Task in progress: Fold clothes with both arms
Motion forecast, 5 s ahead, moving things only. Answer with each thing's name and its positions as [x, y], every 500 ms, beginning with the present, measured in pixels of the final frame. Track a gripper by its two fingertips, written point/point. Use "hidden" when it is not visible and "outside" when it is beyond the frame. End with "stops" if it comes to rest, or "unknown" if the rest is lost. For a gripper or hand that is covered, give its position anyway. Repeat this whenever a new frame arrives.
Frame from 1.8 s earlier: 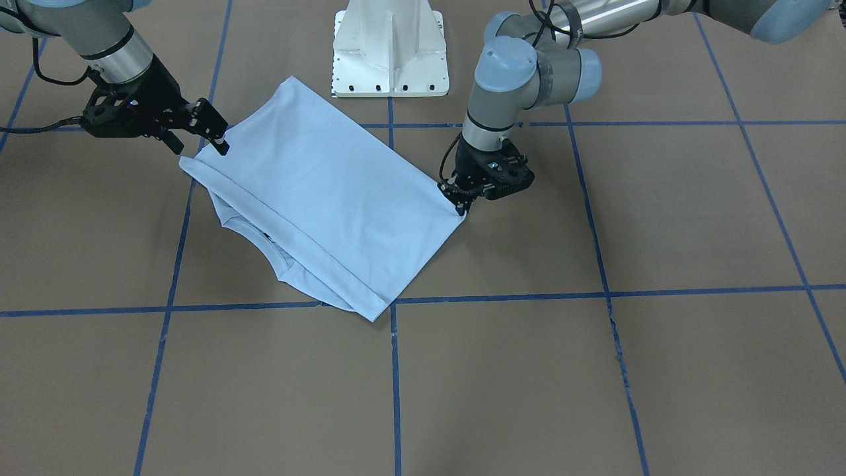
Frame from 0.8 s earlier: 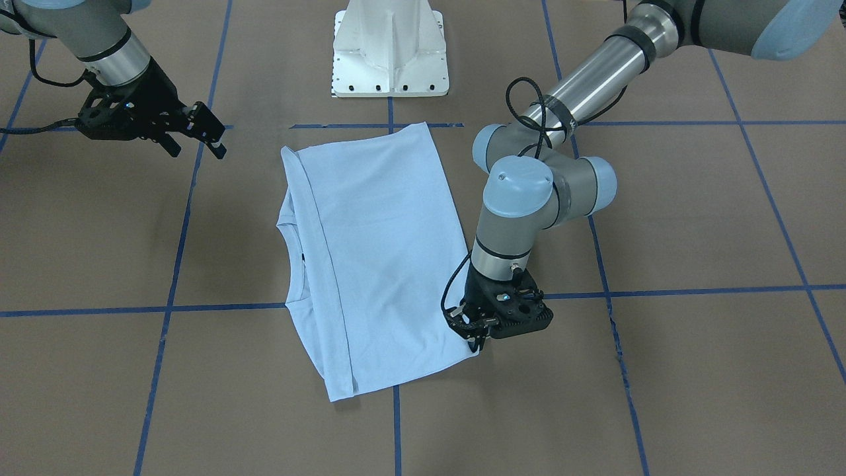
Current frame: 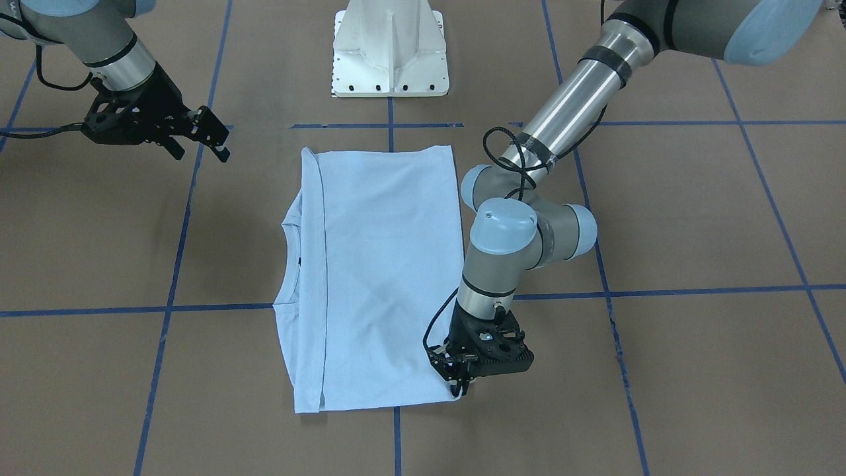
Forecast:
robot's left gripper: [458, 392]/[456, 392] [488, 393]/[451, 393] [522, 339]/[470, 337] [530, 310]/[477, 307] [522, 302]/[470, 299] [520, 301]/[468, 298] [515, 300]/[464, 296] [513, 299]/[461, 295] [511, 298]/[459, 294] [502, 294]/[451, 289] [498, 291]/[447, 286]
robot's right gripper: [226, 160]/[184, 158] [240, 168]/[197, 166] [280, 166]/[233, 167] [323, 167]/[277, 169] [327, 169]/[283, 174] [324, 171]/[281, 177] [321, 171]/[278, 177] [320, 171]/[277, 177] [316, 172]/[273, 178] [292, 183]/[248, 189] [265, 191]/[219, 198]

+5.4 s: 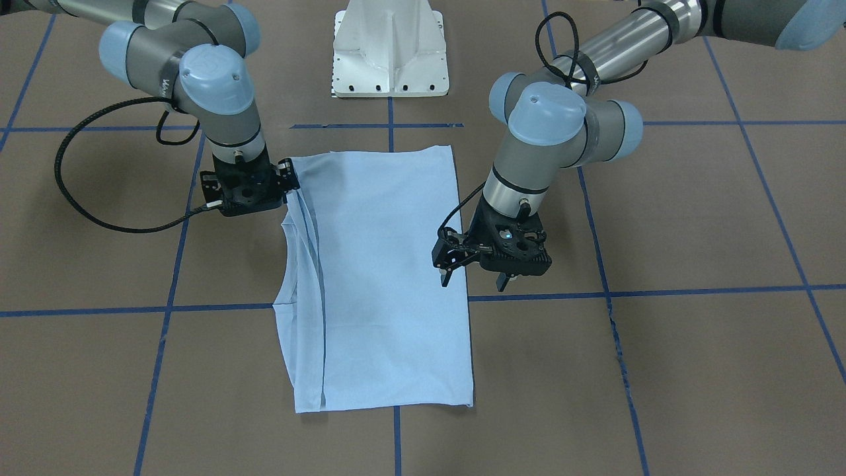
robot's left gripper: [497, 289]/[446, 284] [498, 280]/[446, 274] [494, 273]/[441, 264] stops
robot's right gripper: [284, 201]/[235, 210] [318, 226]/[271, 236] [323, 235]/[278, 245] [322, 229]/[278, 239] [317, 228]/[272, 237] [313, 232]/[268, 240] [311, 233]/[265, 241] [304, 238]/[258, 246] [293, 246]/[245, 254] [271, 255]/[222, 263] [267, 265]/[216, 273]

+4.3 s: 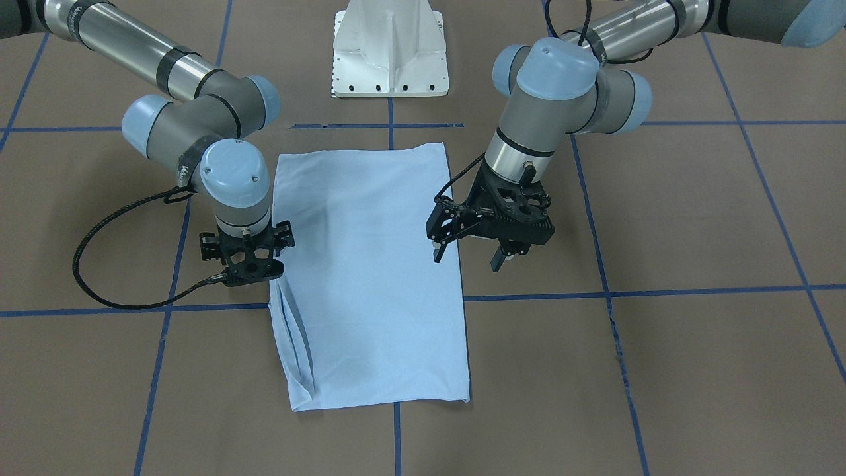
robot's left gripper: [491, 269]/[438, 260] [491, 269]/[439, 260] [492, 269]/[439, 260] [493, 269]/[440, 260] [510, 232]/[464, 225] [472, 176]/[435, 183] [453, 143]/[420, 156] [449, 137]/[418, 150] [451, 144]/[422, 157] [448, 148]/[426, 158] [441, 153]/[432, 157]
robot's right gripper: [276, 252]/[228, 260] [266, 262]/[216, 270] [287, 278]/[235, 287] [300, 304]/[248, 315] [287, 258]/[233, 269] [271, 198]/[219, 206] [275, 178]/[224, 184] stops

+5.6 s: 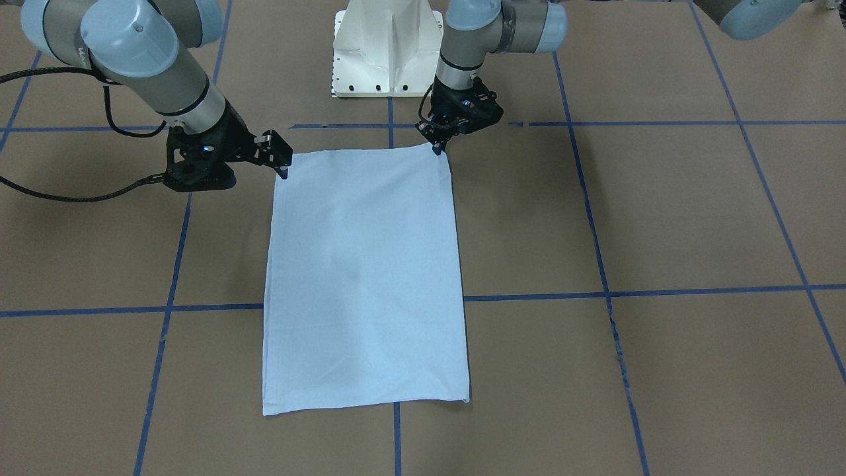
light blue shirt: [365, 279] [366, 277] [366, 275] [366, 274] [366, 274] [366, 274] [366, 274] [366, 272] [367, 270] [368, 267] [373, 244]
robot's left gripper: [439, 154]/[437, 154] [438, 145]/[436, 146] [435, 143]/[434, 143] [434, 143]/[433, 143] [433, 142]/[432, 143] [433, 142]/[431, 142] [432, 142]/[431, 142] [432, 142]/[431, 142] [431, 142]/[430, 142] [429, 134]/[428, 134] [436, 81]/[435, 81]
robot's right gripper: [285, 175]/[235, 179] [320, 163]/[275, 157] [339, 160]/[301, 146] [337, 168]/[303, 150] [332, 166]/[299, 147] [331, 164]/[298, 145] [330, 163]/[301, 146] [326, 160]/[311, 152] [325, 157]/[322, 156] [334, 148]/[331, 147] [342, 93]/[340, 92]

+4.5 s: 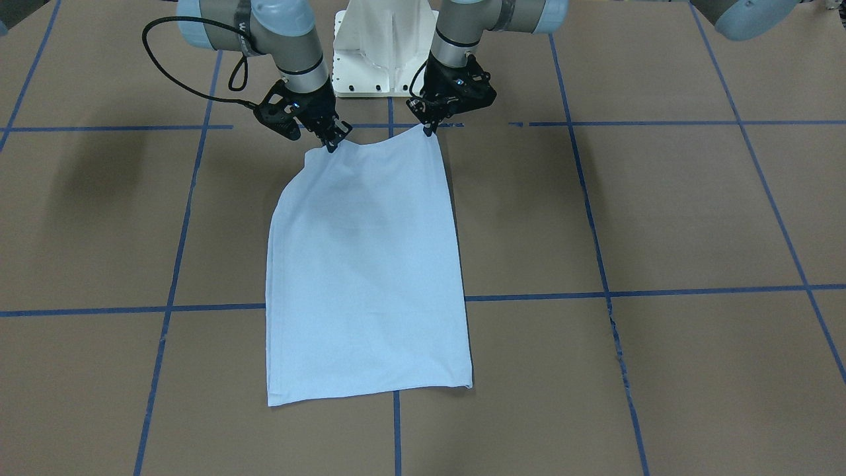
light blue shirt: [368, 268] [373, 245] [379, 221] [385, 197] [384, 218] [383, 239] stops
robot's left gripper: [429, 135]/[428, 135] [435, 84]/[434, 84] [437, 58]/[436, 58] [445, 125]/[444, 125] [455, 176]/[454, 176] [470, 255]/[464, 257] [510, 297]/[476, 310] [545, 285]/[500, 294] [563, 271]/[516, 275] stops
robot's right gripper: [333, 150]/[331, 149] [342, 96]/[339, 95] [340, 86]/[337, 85] [331, 142]/[329, 141] [336, 193]/[333, 192] [337, 267]/[331, 264] [313, 319]/[278, 301] [326, 284]/[280, 265] [341, 240]/[294, 228] [328, 261]/[279, 256] [327, 278]/[277, 275]

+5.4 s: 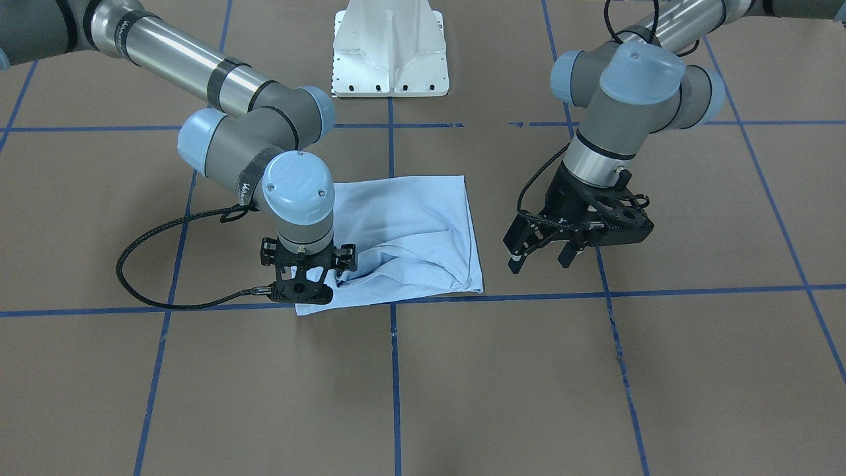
robot's left gripper: [560, 266]/[514, 270] [561, 269]/[514, 273] [561, 268]/[514, 272] [560, 267]/[513, 272] [560, 268]/[513, 272] [554, 268]/[508, 272] [511, 263]/[468, 266] [483, 285]/[457, 287] [477, 292]/[459, 293] [472, 287]/[452, 288] [466, 284]/[450, 284]
robot's right gripper: [342, 265]/[293, 263] [344, 255]/[295, 253] [340, 262]/[292, 260] [333, 276]/[284, 275] [302, 304]/[251, 305] [299, 320]/[244, 322] [294, 317]/[235, 318] [261, 314]/[200, 315] [255, 316]/[195, 316] stops

